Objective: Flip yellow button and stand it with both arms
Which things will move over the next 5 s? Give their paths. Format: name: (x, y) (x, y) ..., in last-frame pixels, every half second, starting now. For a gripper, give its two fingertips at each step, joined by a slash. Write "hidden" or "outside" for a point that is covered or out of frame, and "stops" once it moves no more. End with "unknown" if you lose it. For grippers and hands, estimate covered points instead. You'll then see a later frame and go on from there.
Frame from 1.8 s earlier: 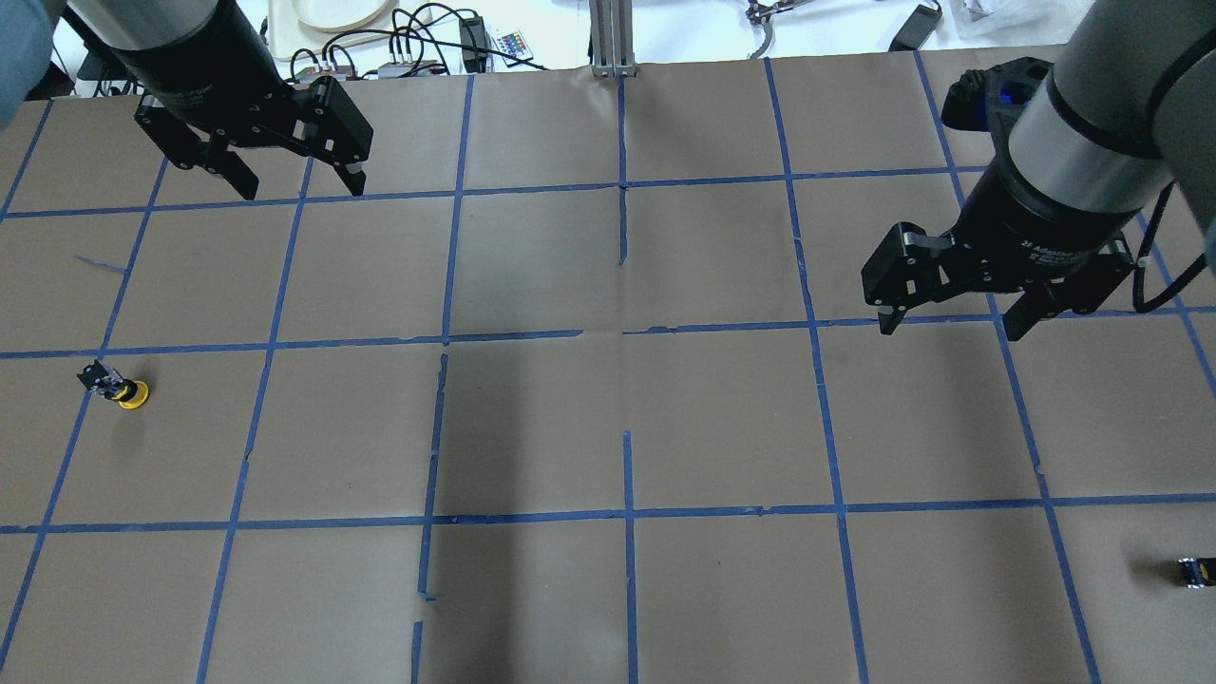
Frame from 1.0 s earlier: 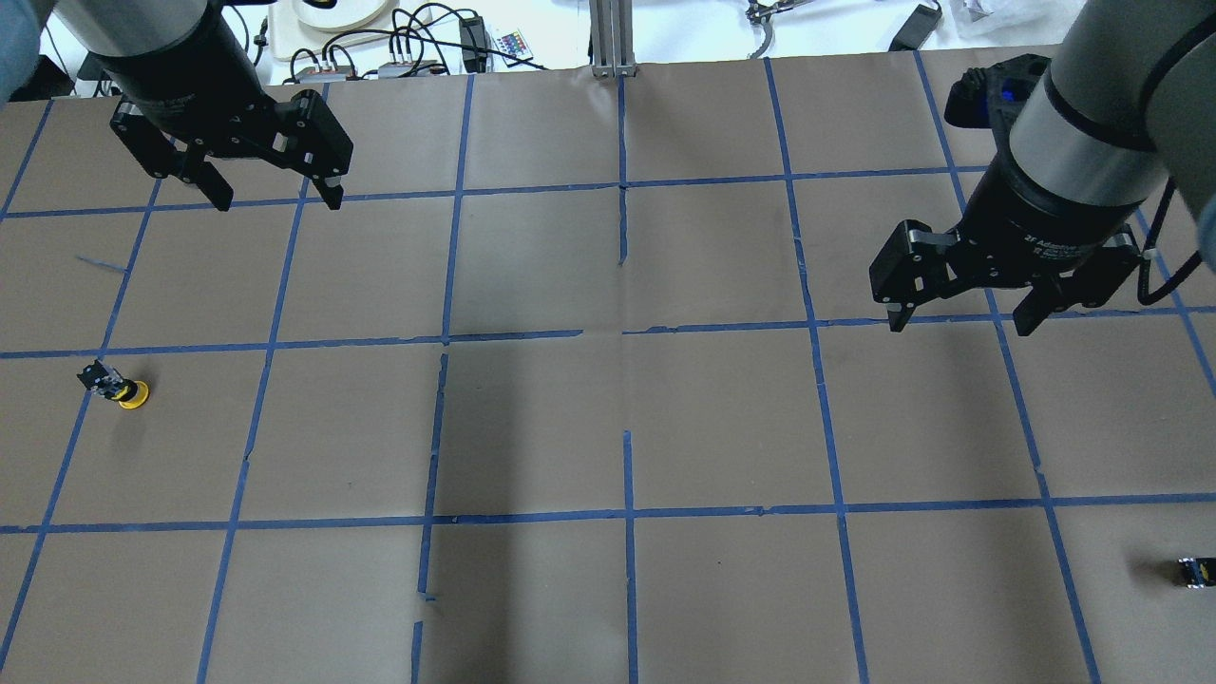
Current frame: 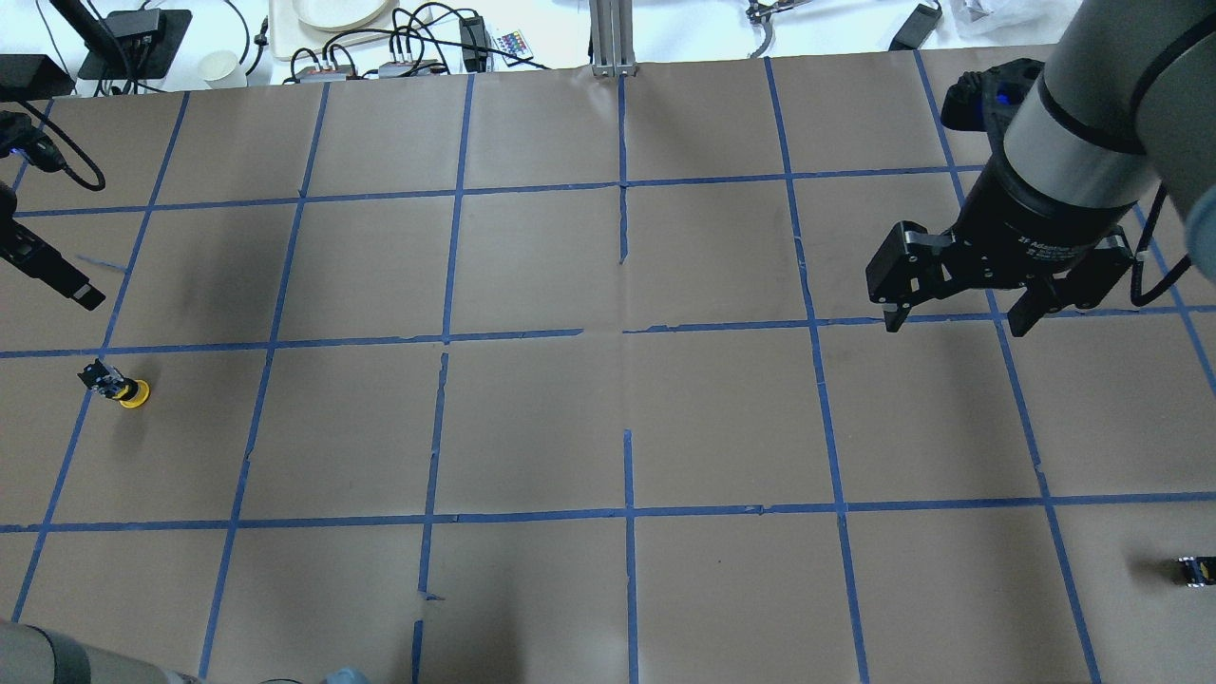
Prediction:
yellow push button: (116, 388) (116, 388) (116, 388) (116, 388) (116, 388) (119, 391) (125, 354) (164, 314) (297, 272) (426, 260) (492, 269)
robot's left gripper: (47, 274)/(91, 305) (51, 312)/(84, 346) (83, 339)/(118, 375) (84, 356)/(118, 390) (89, 368)/(120, 398) (99, 378)/(115, 393) (89, 346)/(106, 363) (146, 278)/(166, 293) (264, 244)/(286, 258) (409, 250)/(439, 260) (460, 261)/(493, 264)
robot's right gripper: (895, 325)/(1010, 329) (894, 326)/(1008, 330) (893, 331)/(1006, 335) (891, 339)/(1004, 342) (891, 340)/(1004, 343) (891, 339)/(1003, 343) (900, 331)/(1013, 336) (898, 293)/(1005, 310) (831, 256)/(921, 309) (797, 227)/(866, 309) (806, 174)/(851, 268)

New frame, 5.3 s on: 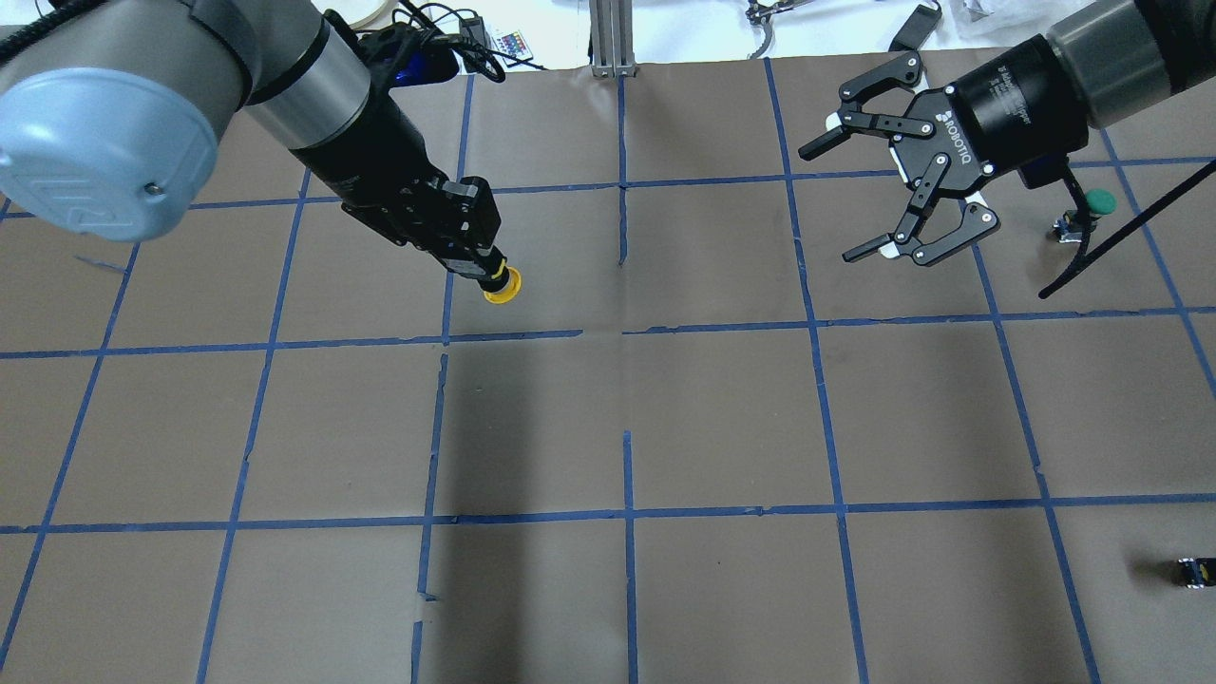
yellow push button: (488, 274) (543, 222) (596, 171) (620, 162) (645, 153) (656, 142) (654, 131) stops
robot's left gripper: (492, 253)/(525, 249) (521, 198)/(546, 177) (575, 179)/(593, 151) (615, 176)/(631, 145) (639, 177)/(650, 143) (648, 158)/(652, 120) (644, 148)/(645, 108) stops
robot's right gripper: (794, 154)/(832, 249) (781, 135)/(810, 230) (761, 114)/(784, 211) (720, 107)/(739, 204) (704, 114)/(722, 209) (702, 113)/(720, 208) (701, 110)/(720, 210) (695, 102)/(713, 209) (670, 104)/(688, 212) (676, 103)/(694, 210) (672, 109)/(687, 201)

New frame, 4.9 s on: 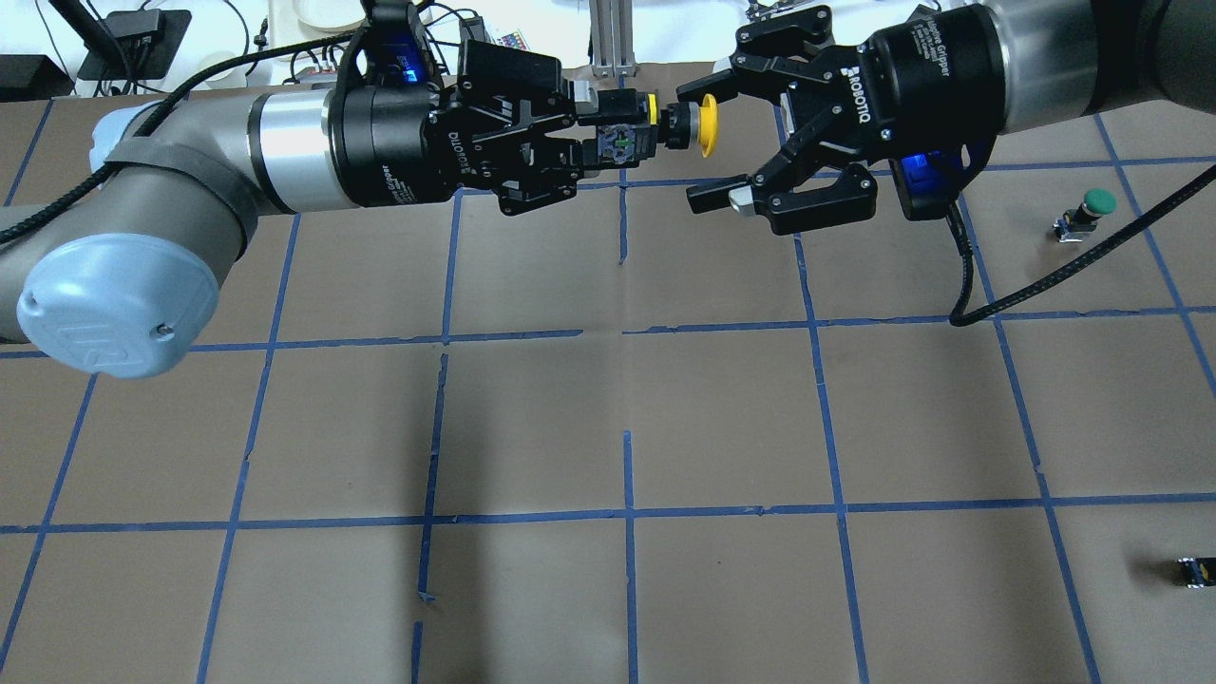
yellow push button: (654, 129) (651, 139) (646, 139) (652, 131) (720, 125) (843, 180) (947, 277) (1043, 304) (1090, 305) (1140, 300) (1154, 312)
robot's left gripper: (644, 148)/(644, 108) (644, 148)/(644, 107) (645, 150)/(645, 102) (630, 170)/(627, 71) (606, 174)/(607, 71) (542, 223)/(573, 151) (458, 241)/(528, 210) (335, 214)/(428, 230) (291, 176)/(385, 184) (272, 197)/(364, 193) (276, 202)/(367, 199)
robot's right gripper: (674, 105)/(690, 204) (664, 130)/(672, 181) (664, 129)/(671, 178) (665, 127)/(672, 175) (730, 92)/(736, 139) (854, 167)/(872, 214) (945, 257)/(982, 291) (1031, 279)/(1075, 291) (1081, 280)/(1126, 295) (1147, 272)/(1189, 273) (1165, 283)/(1193, 267)

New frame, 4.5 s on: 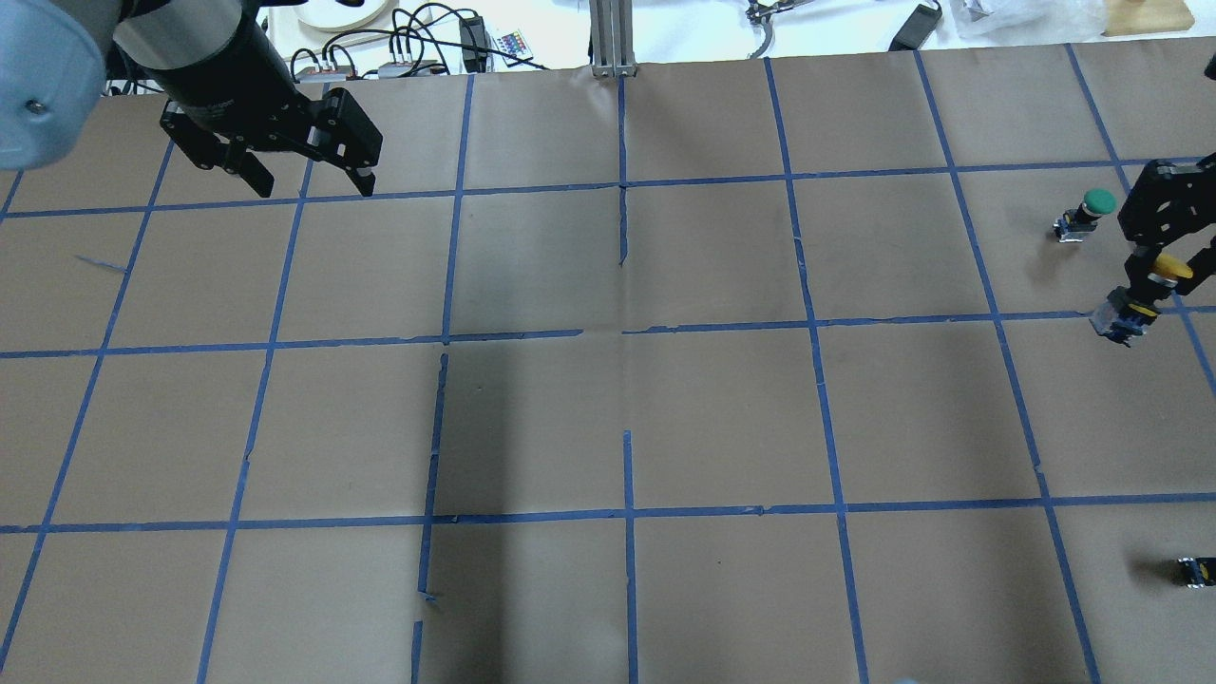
yellow push button: (1140, 300) (1154, 312) (1167, 324) (1170, 335) (1163, 345) (1164, 363) (1153, 365) (1136, 366) stops
robot's right gripper: (1147, 272)/(1189, 274) (1165, 282)/(1192, 266) (1171, 317)/(1186, 291) (1173, 341)/(1179, 311) (1164, 354)/(1163, 322) (1172, 374)/(1168, 342) (1152, 373)/(1148, 342) (1143, 375)/(1139, 344) (1138, 380)/(1134, 341) (1151, 384)/(1145, 322) (1178, 371)/(1179, 306)

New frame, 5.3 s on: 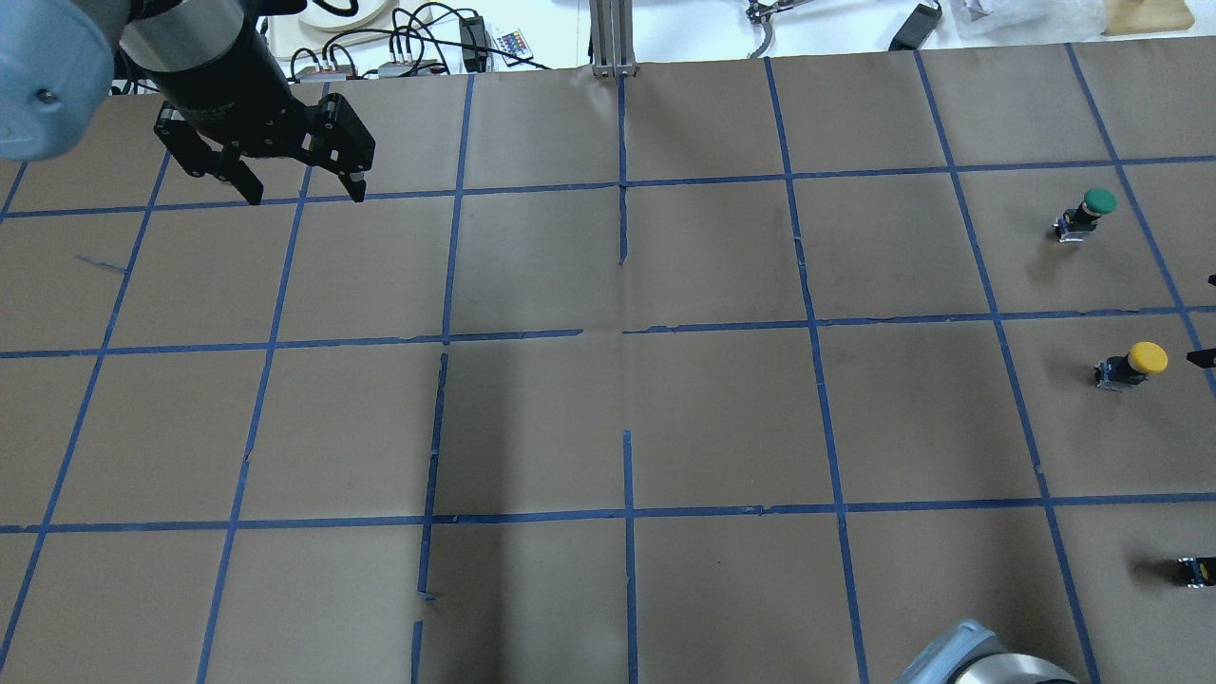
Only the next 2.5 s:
robot's right gripper: (1189, 350)/(1213, 282) (1106, 300)/(1172, 259) (972, 274)/(1066, 275) (865, 273)/(971, 291) (838, 289)/(946, 306) (858, 284)/(969, 301)

